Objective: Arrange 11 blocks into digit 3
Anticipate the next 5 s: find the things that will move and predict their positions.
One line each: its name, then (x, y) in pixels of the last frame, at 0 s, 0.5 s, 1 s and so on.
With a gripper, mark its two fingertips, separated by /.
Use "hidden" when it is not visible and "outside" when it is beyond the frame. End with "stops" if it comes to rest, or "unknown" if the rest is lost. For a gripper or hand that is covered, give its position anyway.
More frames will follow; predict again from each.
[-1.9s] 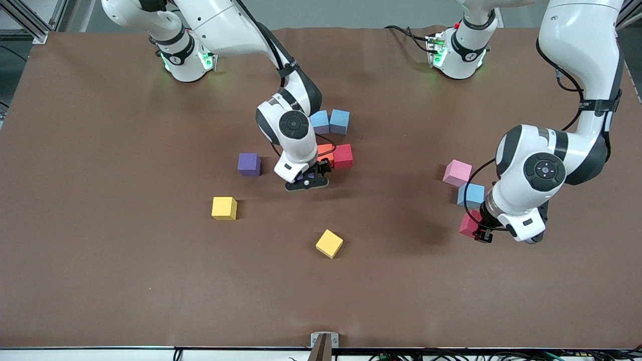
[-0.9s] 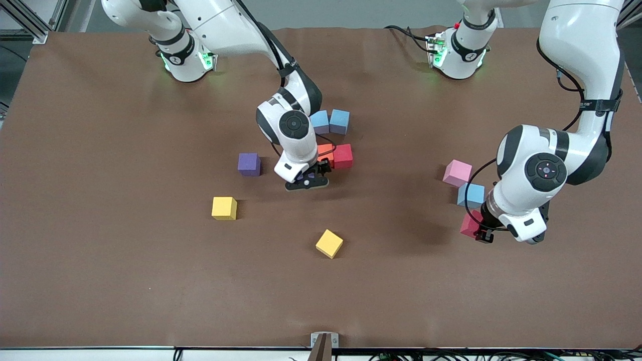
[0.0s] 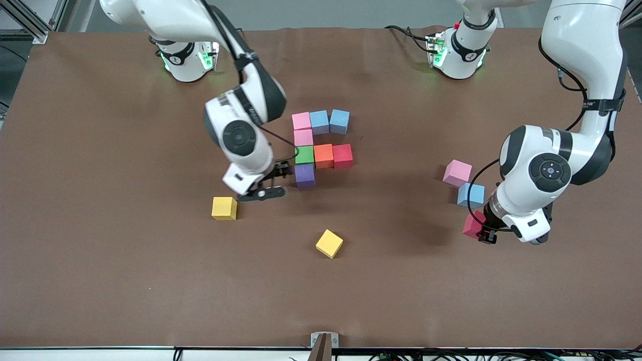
purple block: hidden (249, 164) (249, 164) (249, 164) (249, 164) (249, 164) (251, 167) (263, 175) (288, 187) (300, 194) (306, 196)
robot's right gripper: (254, 180)/(282, 176) (224, 184)/(253, 183) (229, 178)/(256, 177) (239, 170)/(264, 170) (235, 168)/(261, 168) (237, 169)/(259, 168) (243, 172)/(258, 171) (254, 181)/(271, 179) (277, 191)/(294, 189) (287, 199)/(303, 196) (297, 204)/(313, 202)

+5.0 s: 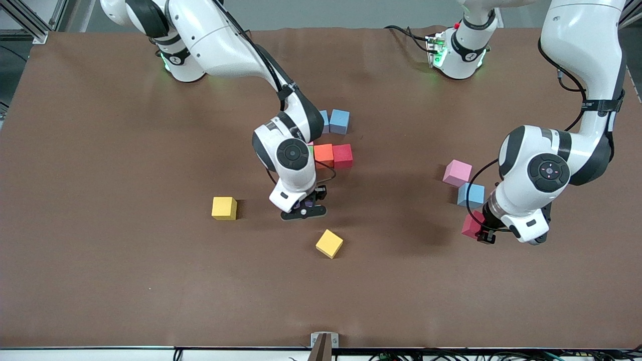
red block: (473, 225) (473, 225) (473, 225) (473, 225) (473, 225) (473, 225) (473, 225) (472, 226) (471, 227) (469, 228) (442, 229)
robot's left gripper: (480, 236)/(483, 220) (479, 236)/(483, 220) (479, 236)/(482, 220) (479, 236)/(482, 220) (479, 236)/(482, 220) (479, 237)/(483, 220) (480, 238)/(483, 222) (478, 238)/(481, 222) (477, 238)/(480, 222) (476, 239)/(479, 222) (448, 240)/(448, 224)

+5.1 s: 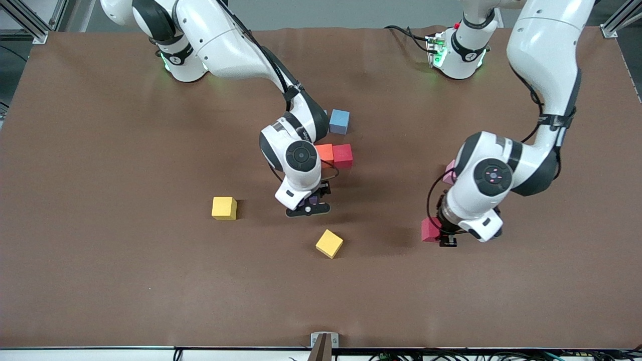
red block: (433, 230) (408, 227) (376, 218) (349, 205) (338, 201) (333, 199) (329, 197) stops
robot's left gripper: (438, 239)/(436, 223) (417, 235)/(412, 219) (378, 224)/(372, 209) (352, 211)/(349, 197) (341, 207)/(338, 193) (336, 206)/(333, 192) (331, 204)/(329, 190) (330, 203)/(328, 189) (329, 202)/(327, 188) (329, 202)/(326, 185) (330, 203)/(326, 179)
robot's right gripper: (293, 199)/(320, 195) (270, 197)/(299, 193) (221, 201)/(253, 202) (151, 206)/(187, 205) (100, 211)/(137, 209) (57, 182)/(97, 180) (37, 153)/(79, 151) (39, 154)/(82, 151) (52, 159)/(93, 156) (39, 159)/(83, 156) (31, 157)/(77, 154)

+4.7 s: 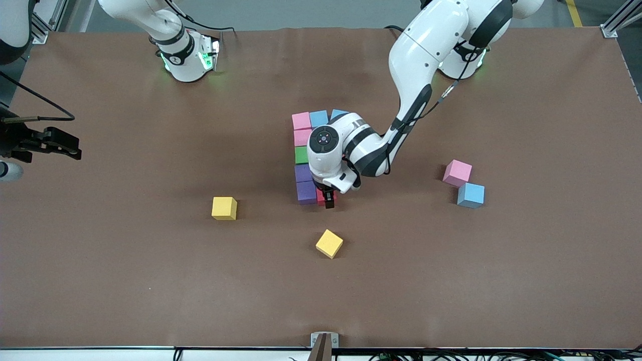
light blue block: (470, 196) (470, 196) (470, 196) (470, 196) (470, 196) (470, 196) (470, 196) (470, 196) (471, 198) (468, 208) (434, 211)
robot's left gripper: (328, 203)/(325, 180) (333, 204)/(329, 179) (353, 215)/(351, 188) (423, 218)/(420, 189) (481, 218)/(480, 189) (488, 212)/(489, 185) (480, 205)/(482, 180) (475, 207)/(477, 183) (471, 206)/(472, 189) (476, 219)/(476, 204) (438, 221)/(435, 205)
robot's right gripper: (33, 158)/(78, 155) (30, 156)/(77, 153) (31, 146)/(77, 142) (33, 143)/(80, 139) (34, 138)/(81, 132) (29, 136)/(75, 130) (21, 136)/(66, 128) (19, 138)/(63, 130) (18, 142)/(65, 133) stops

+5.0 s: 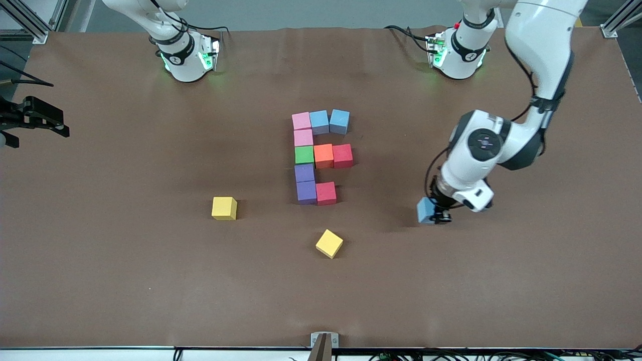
light blue block: (429, 211) (383, 200) (356, 194) (348, 193) stops
robot's left gripper: (432, 219)/(430, 204) (380, 204)/(377, 190) (354, 201)/(352, 187) (349, 201)/(347, 187) (346, 200)/(344, 186) (345, 201)/(343, 185) (352, 207)/(350, 181) (409, 222)/(408, 192) (476, 228)/(492, 202) (536, 193)/(564, 177) (599, 133)/(641, 125)
robot's right gripper: (21, 143)/(67, 133) (24, 130)/(70, 120) (31, 116)/(76, 106) (25, 112)/(71, 103) (19, 110)/(65, 101) (17, 106)/(63, 97) (18, 106)/(64, 97) (19, 101)/(64, 99) (18, 101)/(64, 99) (12, 99)/(58, 97) (9, 98)/(56, 95)

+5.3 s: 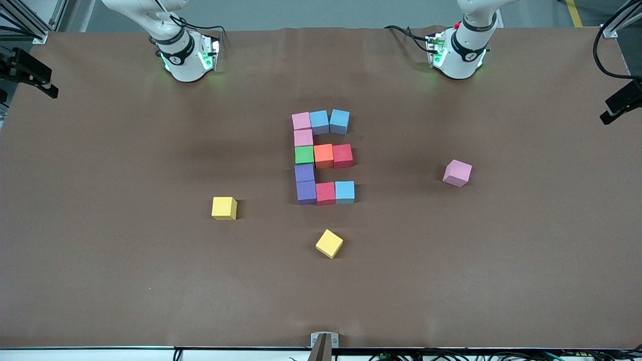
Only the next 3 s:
robot's left gripper: (604, 122)/outside (605, 124)/outside (608, 132)/outside (602, 135)/outside (594, 135)/(638, 132) stops

